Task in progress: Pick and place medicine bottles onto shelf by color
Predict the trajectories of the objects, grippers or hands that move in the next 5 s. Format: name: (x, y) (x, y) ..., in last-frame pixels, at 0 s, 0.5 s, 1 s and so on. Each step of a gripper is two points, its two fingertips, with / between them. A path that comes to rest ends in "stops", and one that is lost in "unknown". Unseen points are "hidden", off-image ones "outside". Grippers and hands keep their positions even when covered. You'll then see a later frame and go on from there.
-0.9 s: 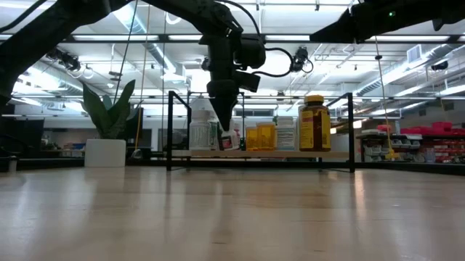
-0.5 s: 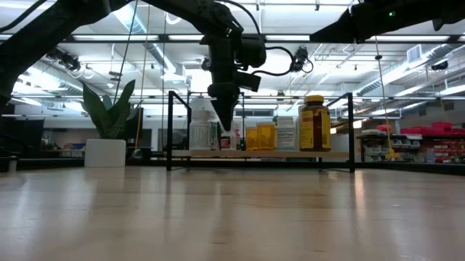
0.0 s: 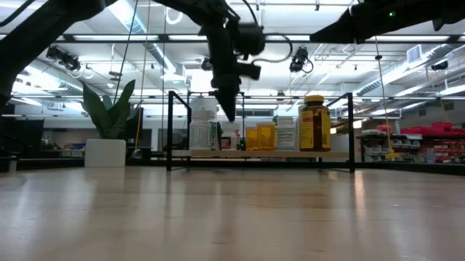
robot's left gripper: (232, 121)/(231, 123) (254, 76)/(258, 76) (261, 45)/(261, 39) (253, 57)/(252, 53) (223, 42)/(222, 37) (192, 36)/(191, 30) (156, 39)/(154, 31) (130, 37)/(126, 28) (117, 27)/(112, 20) (109, 30)/(106, 26) (103, 32)/(101, 30)
robot's right gripper: (309, 38)/(309, 40) (309, 36)/(309, 40) (328, 7)/(327, 17) outside (367, 13)/(361, 25) (355, 47)/(351, 56) (351, 54)/(351, 61) (352, 58)/(353, 65) stops

